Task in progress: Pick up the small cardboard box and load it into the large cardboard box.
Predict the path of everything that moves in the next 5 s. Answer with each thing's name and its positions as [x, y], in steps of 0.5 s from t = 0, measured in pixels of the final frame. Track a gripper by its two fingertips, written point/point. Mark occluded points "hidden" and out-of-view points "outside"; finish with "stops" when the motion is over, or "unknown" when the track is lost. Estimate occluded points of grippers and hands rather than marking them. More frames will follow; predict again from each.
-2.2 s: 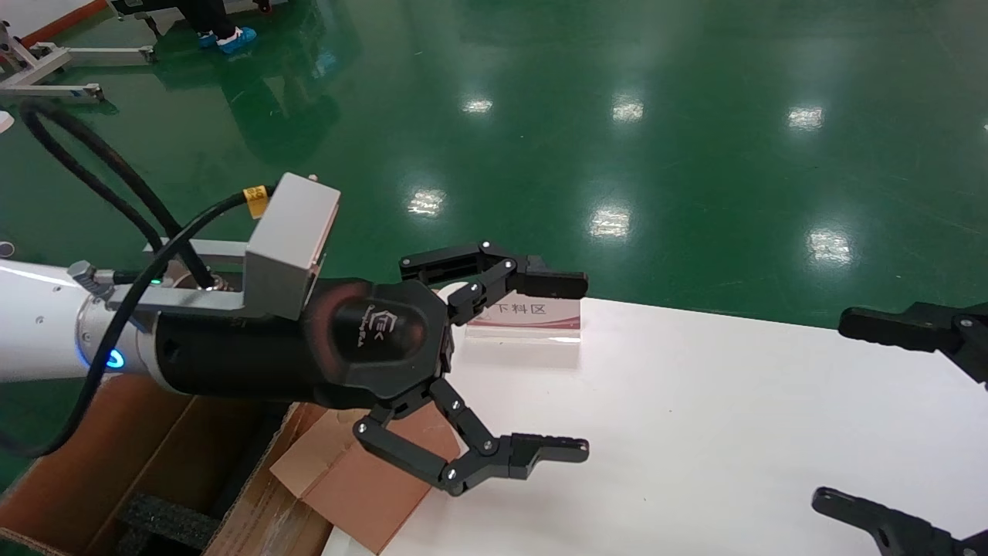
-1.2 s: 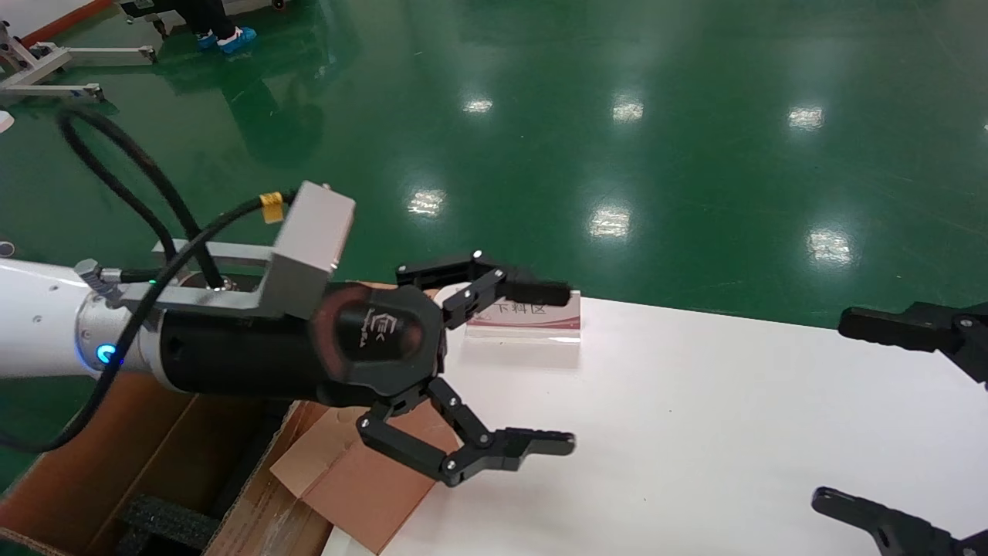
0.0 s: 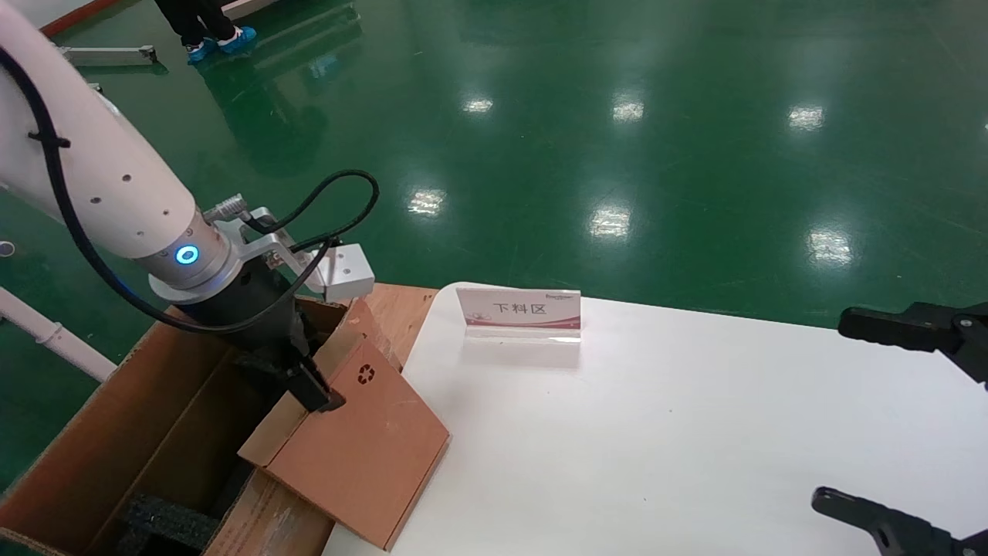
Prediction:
small cardboard box: [350, 439] [350, 439] [350, 439] [351, 439] [354, 439] [356, 439] [360, 421] [340, 240] [161, 267] [95, 345] [108, 376]
robot's left gripper: [333, 382]/[319, 325] [305, 441]/[291, 381] [313, 448]/[299, 390] [327, 453]/[314, 397] [329, 453]/[316, 397] [327, 450]/[316, 404] [333, 424]/[326, 399] [320, 274]/[313, 256] [140, 265]/[130, 246] [59, 356]/[46, 340] [87, 384]/[73, 372]
robot's right gripper: [824, 507]/[841, 320] [824, 507]/[841, 320] [823, 507]/[841, 320] [824, 507]/[841, 320] [820, 500]/[837, 323] [802, 467]/[816, 340] [789, 424]/[797, 369] [789, 401]/[790, 389] [789, 399]/[790, 390] [789, 400]/[790, 390] [789, 416]/[794, 375]

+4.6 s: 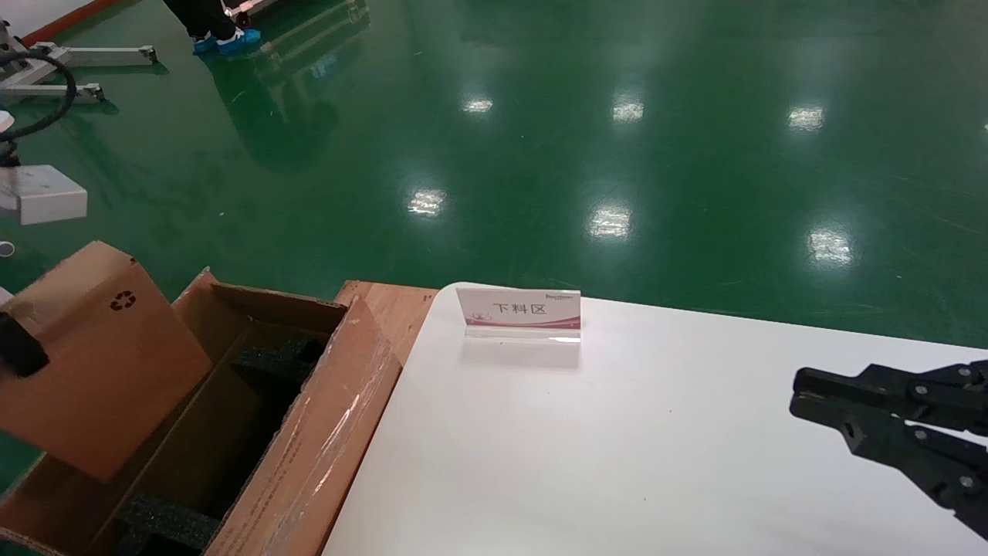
small cardboard box: [90, 360] [113, 380] [112, 396] [114, 407] [124, 409] [135, 404] [140, 399] [130, 410] [121, 391] [113, 371] [110, 368]
large open cardboard box: [198, 448] [198, 448] [196, 449] [194, 450] [191, 451] [189, 450] [188, 450] [179, 451] [177, 445] [175, 438] [174, 436]
robot's left gripper: [61, 363]/[47, 348] [93, 390]/[79, 378] [99, 411]/[84, 400] [101, 414]/[87, 405] [110, 412]/[99, 406] [118, 393]/[108, 387] [122, 387]/[112, 380] [117, 412]/[107, 405] [109, 401]/[100, 396] [101, 364]/[91, 359] [98, 356]/[88, 351]
robot's right gripper: [789, 401]/[790, 388] [789, 424]/[796, 369] [804, 471]/[819, 337] [821, 502]/[838, 322] stops

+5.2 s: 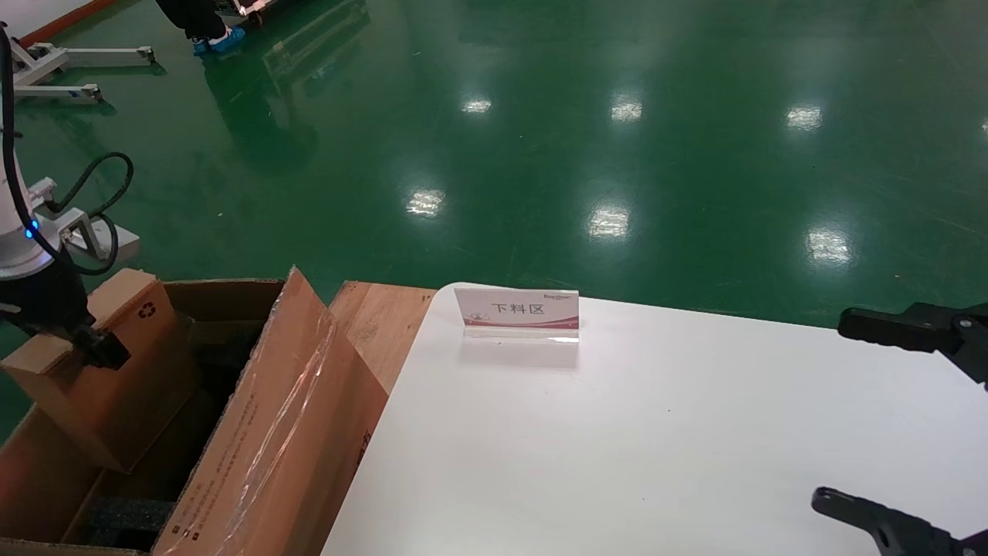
small cardboard box: [111, 372] [102, 378] [104, 380] [136, 402] [198, 451] stops
robot's left gripper: [96, 362]/[86, 356] [87, 369]/[76, 364] [87, 370]/[74, 364] [95, 373]/[67, 358] [121, 360]/[75, 334] [203, 296]/[163, 257] [287, 292]/[256, 249] [439, 368]/[421, 318] [562, 432]/[550, 363] [622, 458]/[617, 355] [586, 455]/[590, 317]

